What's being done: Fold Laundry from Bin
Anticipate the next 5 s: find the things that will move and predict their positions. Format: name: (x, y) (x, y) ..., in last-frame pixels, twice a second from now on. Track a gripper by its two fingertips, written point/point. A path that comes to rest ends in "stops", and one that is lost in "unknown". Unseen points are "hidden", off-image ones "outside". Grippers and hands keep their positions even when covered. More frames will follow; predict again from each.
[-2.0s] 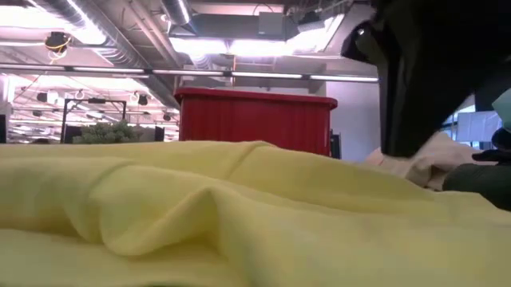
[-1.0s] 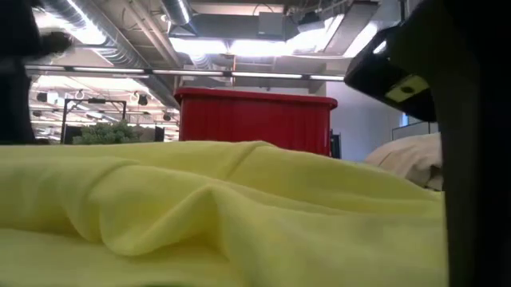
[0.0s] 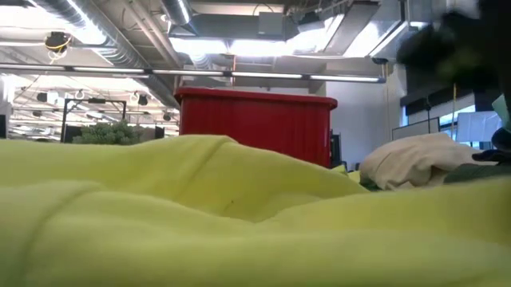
right gripper: outside outside (485, 179)/(509, 223) (474, 175)/(509, 219) (463, 167)/(509, 215) (501, 180)/(509, 231) (503, 181)/(509, 232) (509, 183)/(509, 234) (507, 189)/(509, 240) (509, 255)/(509, 283) (431, 202)/(509, 279)

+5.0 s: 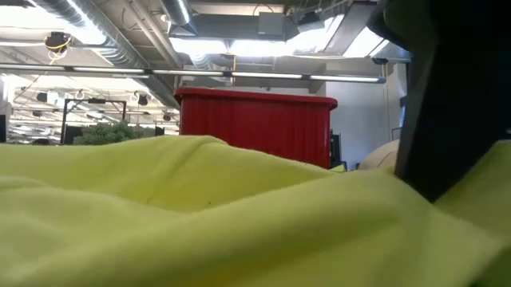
yellow shirt: (244, 215) (228, 212) (217, 209) (232, 163) (248, 124) (228, 118) (201, 114) (209, 124) (219, 140) (232, 166) (228, 177)
left gripper: outside outside outside outside outside outside outside outside (184, 46)/(176, 49) (188, 104)/(180, 108) (189, 131)/(182, 134)
right gripper: (431, 202)/(509, 279) (382, 203)/(439, 284) (337, 195)/(345, 257) (433, 124)/(431, 160) outside outside outside (356, 14)/(362, 19) (350, 68)/(353, 72) (343, 118)/(346, 122) (343, 155)/(345, 159)

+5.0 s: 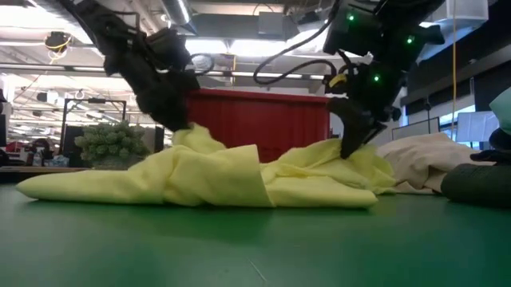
yellow shirt: (228, 177) (228, 175) (228, 175) (228, 176) (228, 177) (228, 177) (228, 179) (233, 177) (238, 175) (241, 177) (249, 179)
left gripper: (189, 131)/(182, 134) (205, 99)/(200, 100) (174, 115)/(168, 117) (143, 131)/(136, 133) (112, 147)/(104, 150) (115, 173)/(99, 177) (114, 174)/(97, 178) (110, 177)/(94, 181) (105, 178)/(91, 181) (70, 191)/(45, 199) (88, 192)/(67, 203)
right gripper: (343, 155)/(345, 159) (347, 140)/(355, 140) (312, 115)/(317, 122) (277, 90)/(279, 104) (241, 65)/(241, 85) (228, 140)/(234, 146) (239, 185)/(246, 190) (272, 171)/(279, 177) (297, 155)/(303, 161) (304, 161)/(311, 167) (330, 161)/(335, 167)

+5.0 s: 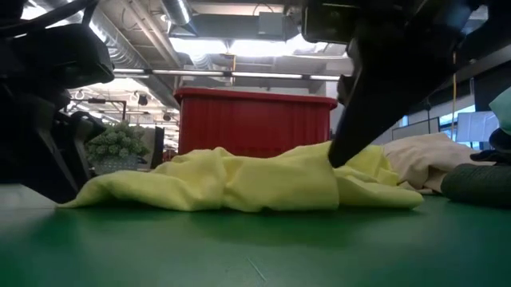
yellow shirt: (249, 179) (249, 180) (249, 181) (248, 183) (245, 185) (232, 189) (212, 192) (204, 194) (204, 194) (194, 191) (181, 197)
left gripper: (88, 192)/(67, 203) (85, 192)/(63, 203) (82, 193)/(58, 204) (67, 193)/(44, 203) (36, 193)/(16, 199) (27, 171)/(6, 172) (33, 134)/(8, 130) (48, 161)/(22, 167) (65, 183)/(41, 193) (41, 189)/(22, 196) outside
right gripper: (330, 161)/(335, 167) (341, 176)/(347, 183) (352, 192)/(359, 199) (375, 200)/(382, 207) (415, 197)/(424, 203) (390, 172)/(398, 178) (321, 134)/(328, 139) (251, 149)/(258, 153) (239, 167)/(250, 170) (241, 171)/(252, 174) (235, 162)/(246, 165)

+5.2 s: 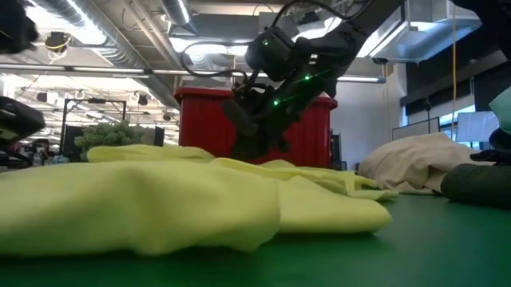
yellow shirt: (176, 201) (172, 207) (172, 207) (172, 207) (172, 207) (172, 207) (172, 207) (170, 210) (166, 215) (164, 196) (164, 201)
right gripper: (232, 158)/(243, 160) (176, 108)/(179, 114) (162, 114)/(166, 120) (148, 120)/(153, 125) (139, 127)/(144, 132) (146, 138)/(151, 143) (153, 149)/(158, 154) (160, 156)/(166, 161) (168, 162)/(175, 166) (188, 172)/(196, 175) (183, 170)/(191, 173)

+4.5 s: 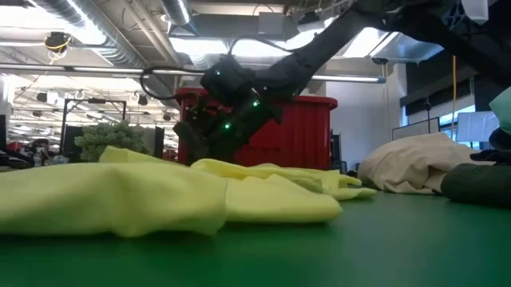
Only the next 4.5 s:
yellow shirt: (164, 196) (164, 201) (177, 214) (193, 220) (196, 220) (196, 220) (196, 220) (196, 220) (188, 219) (180, 218)
right gripper: (188, 172)/(196, 175) (183, 170)/(191, 173) (178, 169)/(187, 172) (186, 166)/(195, 170) (125, 139)/(131, 145) (125, 139)/(132, 145) (145, 147)/(152, 152) (165, 155)/(173, 159) (207, 144)/(213, 149) (248, 134)/(253, 138)

